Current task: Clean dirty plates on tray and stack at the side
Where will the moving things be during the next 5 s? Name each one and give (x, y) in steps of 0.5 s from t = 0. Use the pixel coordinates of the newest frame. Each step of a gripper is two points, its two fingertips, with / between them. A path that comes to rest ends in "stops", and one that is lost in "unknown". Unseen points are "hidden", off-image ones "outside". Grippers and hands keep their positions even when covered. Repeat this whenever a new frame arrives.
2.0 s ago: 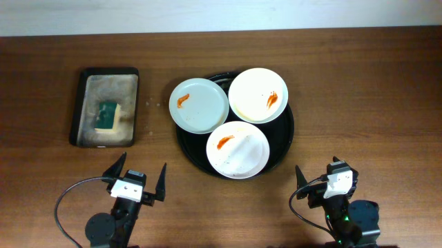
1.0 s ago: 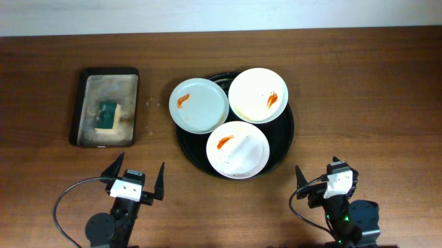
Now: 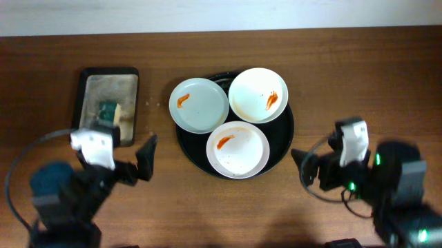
green and yellow sponge: (108, 116) (108, 116) (108, 116) (108, 116) (108, 116) (107, 117) (107, 115) (109, 110) (125, 107) (154, 91) (199, 108)
robot's left gripper: (113, 125)/(154, 135) (100, 106)/(139, 102) (93, 96)/(109, 94) (87, 110)/(109, 107) (102, 116)/(119, 115) (110, 116)/(112, 116) (112, 115)/(112, 115) (107, 106)/(107, 106) (119, 101)/(119, 101) (159, 86)/(159, 86) (202, 107)/(202, 107)
robot's right gripper: (293, 150)/(327, 140) (276, 131)/(305, 127) (279, 137)/(308, 133) (279, 137)/(308, 133) (279, 137)/(308, 133) (279, 137)/(308, 133) (279, 137)/(308, 133) (279, 137)/(308, 133) (281, 135)/(312, 134) (269, 138)/(293, 140) (263, 146)/(274, 147)

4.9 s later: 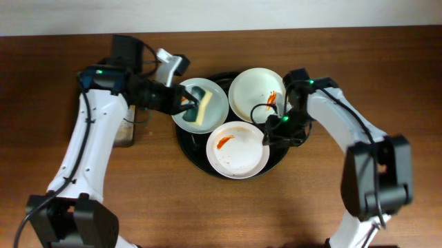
green and yellow sponge: (198, 106) (207, 117) (215, 128) (224, 139) (234, 140) (247, 140) (246, 137) (239, 136) (231, 149) stops
pinkish white plate: (238, 149) (238, 147) (238, 145) (238, 143) (244, 144) (248, 144) (248, 149) (240, 151) stops
robot's left gripper: (197, 104)/(197, 104) (215, 120)/(215, 120) (228, 138)/(228, 138) (225, 137)/(225, 137) (228, 134)/(228, 134) (253, 138)/(253, 138) (250, 133)/(250, 133) (241, 132)/(241, 132) (232, 148)/(232, 148) stops
robot's right gripper: (264, 144)/(275, 146) (260, 146)/(267, 149) (258, 150)/(262, 152) (262, 150)/(262, 150) (287, 135)/(287, 135) (278, 144)/(278, 144) (283, 146)/(283, 146) (285, 144)/(285, 144) (273, 143)/(285, 145) (266, 144)/(275, 146) (262, 147)/(266, 149)

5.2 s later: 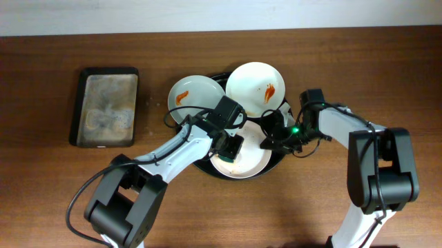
green and yellow sponge: (231, 149) (230, 149) (232, 148) (243, 144) (251, 139) (245, 136) (236, 132) (227, 127) (217, 127) (215, 127) (234, 112)
pinkish white plate: (240, 149) (238, 148) (238, 147) (250, 147) (269, 143) (278, 140) (284, 137) (278, 133) (278, 122) hidden (257, 134)
robot's left gripper: (232, 148)/(232, 148) (231, 148)/(231, 148) (234, 147)/(234, 147) (244, 142)/(244, 142) (253, 139)/(253, 139) (247, 139)/(247, 139) (232, 129)/(232, 129) (227, 124)/(227, 124) (215, 122)/(215, 122) (215, 122)/(215, 122) (235, 110)/(235, 110)
robot's right gripper: (261, 147)/(264, 149) (261, 148)/(261, 148) (260, 148)/(261, 148) (278, 147)/(278, 147) (296, 141)/(296, 141) (305, 139)/(305, 139) (312, 135)/(313, 135) (300, 127)/(301, 127) (298, 113)/(299, 113) (296, 112)/(297, 112) (289, 122)/(289, 121)

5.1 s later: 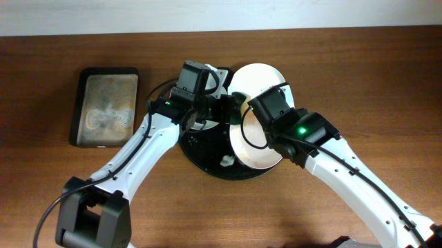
green and yellow sponge: (239, 108) (245, 117) (251, 126) (232, 126) (219, 122) (214, 116) (216, 116) (218, 117) (203, 111) (156, 105) (95, 112)
pinkish white plate: (257, 134) (255, 137) (253, 139) (254, 138) (265, 133) (309, 113) (386, 82) (405, 96) (401, 101) stops
robot's left gripper: (238, 108)/(238, 108) (250, 114)/(250, 114) (250, 124)/(250, 124) (229, 126)/(229, 126) (217, 118)/(217, 118) (213, 113)/(213, 113) (214, 114)/(214, 114) (216, 114)/(216, 114) (215, 113)/(215, 113) (143, 101)/(143, 101) (93, 108)/(93, 108)
robot's right gripper: (288, 122)/(288, 122) (281, 124)/(281, 124) (277, 118)/(277, 118) (279, 119)/(279, 119) (291, 121)/(291, 121) (332, 110)/(332, 110) (422, 98)/(422, 98) (437, 105)/(437, 106) (409, 97)/(414, 110) (331, 91)/(346, 99) (275, 119)/(294, 118)

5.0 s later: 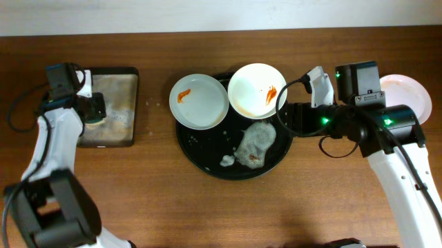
green and yellow sponge: (95, 112) (105, 118) (106, 120) (110, 115) (115, 107) (136, 97) (189, 96) (189, 100) (186, 105) (185, 106) (187, 113)
pale blue plate: (199, 101) (199, 101) (199, 101) (199, 101) (199, 101) (199, 101) (199, 101) (199, 101) (199, 102) (199, 103) (203, 113)
robot's left gripper: (93, 108)/(93, 108) (108, 117)/(108, 117) (107, 117)/(107, 117) (101, 106)/(101, 106) (115, 105)/(115, 105) (135, 91)/(135, 91) (195, 96)/(195, 96) (189, 97)/(189, 97) (185, 103)/(185, 103) (185, 103)/(185, 103) (188, 107)/(188, 107)
robot's right gripper: (275, 119)/(294, 118) (277, 121)/(296, 120) (277, 120)/(297, 120) (278, 121)/(297, 120) (278, 121)/(298, 120) (278, 122)/(297, 121) (275, 121)/(294, 120) (232, 109)/(245, 113) (220, 118)/(231, 123) (218, 117)/(228, 122) (224, 123)/(224, 123)

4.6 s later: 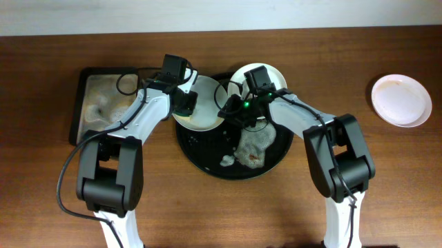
green and yellow sponge: (185, 106) (187, 115) (191, 124) (196, 128) (196, 129) (197, 129) (200, 129) (213, 131) (226, 132) (217, 131) (204, 123)
pale blue plate: (199, 103) (204, 115) (210, 127) (214, 132) (214, 133) (214, 133) (215, 132) (225, 133) (234, 133) (238, 132) (240, 130)
robot's left gripper: (186, 103)/(186, 103) (189, 109)/(189, 109) (191, 124)/(191, 124) (197, 126)/(197, 126) (197, 128)/(197, 128) (198, 128)/(198, 128) (199, 127)/(199, 127) (208, 129)/(208, 129) (230, 131)/(230, 131) (215, 129)/(215, 129) (204, 119)/(204, 119)
robot's right gripper: (219, 116)/(226, 120) (225, 125)/(225, 125) (237, 141)/(237, 141) (245, 136)/(257, 140) (237, 130)/(245, 133) (234, 129)/(241, 133) (233, 133)/(236, 134) (248, 141)/(248, 141) (263, 134)/(263, 134) (266, 131)/(266, 131) (269, 131)/(270, 131)

